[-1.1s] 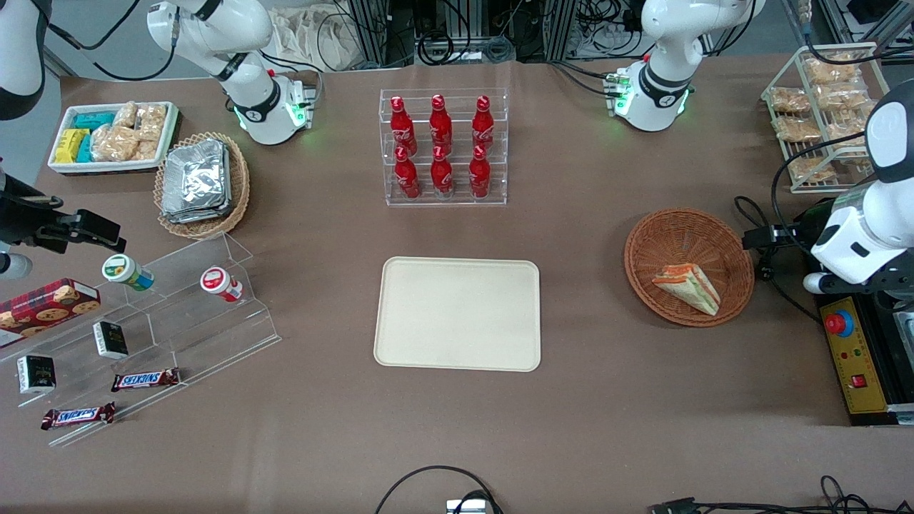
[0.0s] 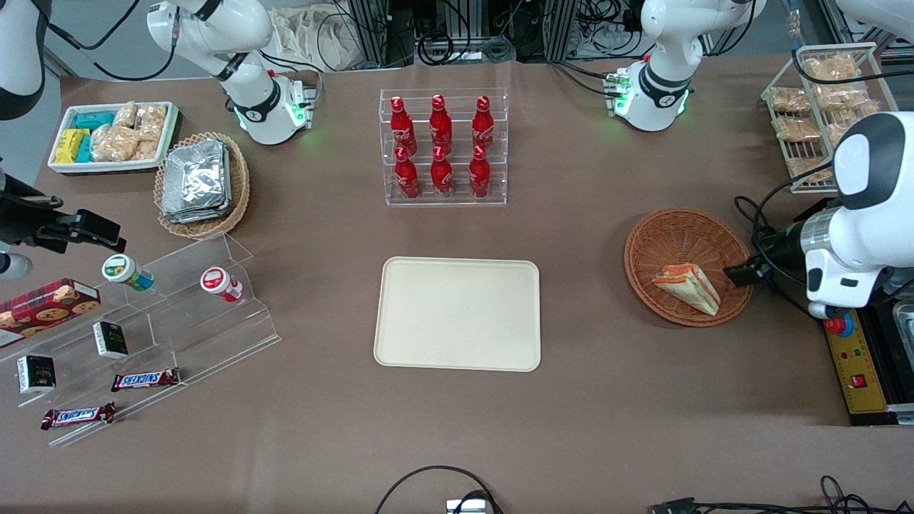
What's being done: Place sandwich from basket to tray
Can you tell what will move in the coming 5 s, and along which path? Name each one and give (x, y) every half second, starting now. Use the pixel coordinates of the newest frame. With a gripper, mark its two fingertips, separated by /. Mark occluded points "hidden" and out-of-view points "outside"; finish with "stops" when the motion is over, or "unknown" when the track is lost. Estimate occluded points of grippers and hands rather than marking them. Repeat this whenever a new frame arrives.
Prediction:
wrapped triangular sandwich: (688, 287) (688, 287) (688, 287) (688, 287) (688, 287) (688, 288) (709, 295) (665, 303) (577, 308) (526, 306) hidden
gripper: (728, 272)/(764, 244) (723, 299)/(733, 258) (707, 300)/(709, 260) (694, 299)/(697, 260) (684, 302)/(688, 264) (682, 293)/(686, 273) (703, 297)/(706, 283) (727, 302)/(734, 296) (581, 296)/(590, 293) (516, 294)/(524, 292) (515, 300)/(523, 298)

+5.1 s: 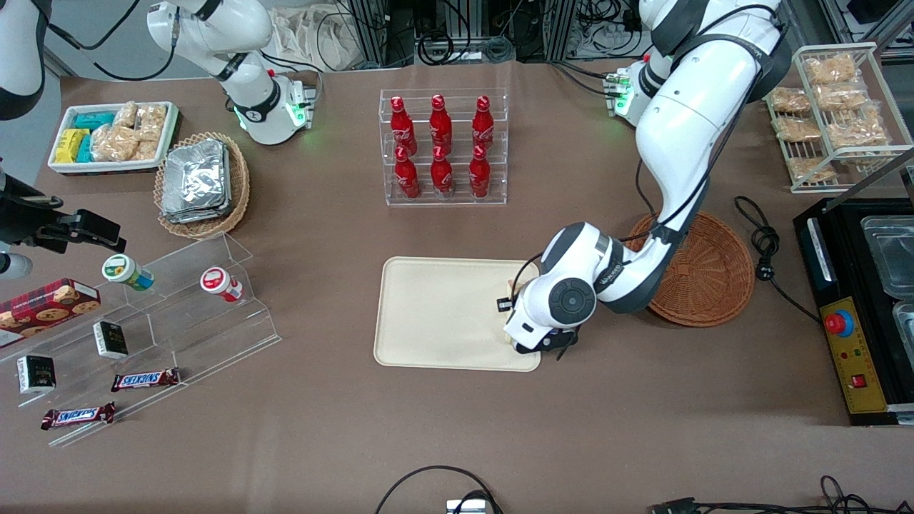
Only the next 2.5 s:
gripper: (513, 302)/(526, 300) (514, 316)/(551, 308) (538, 301)/(578, 289) (583, 260)/(624, 245) (663, 233)/(709, 218) (745, 203)/(797, 197)

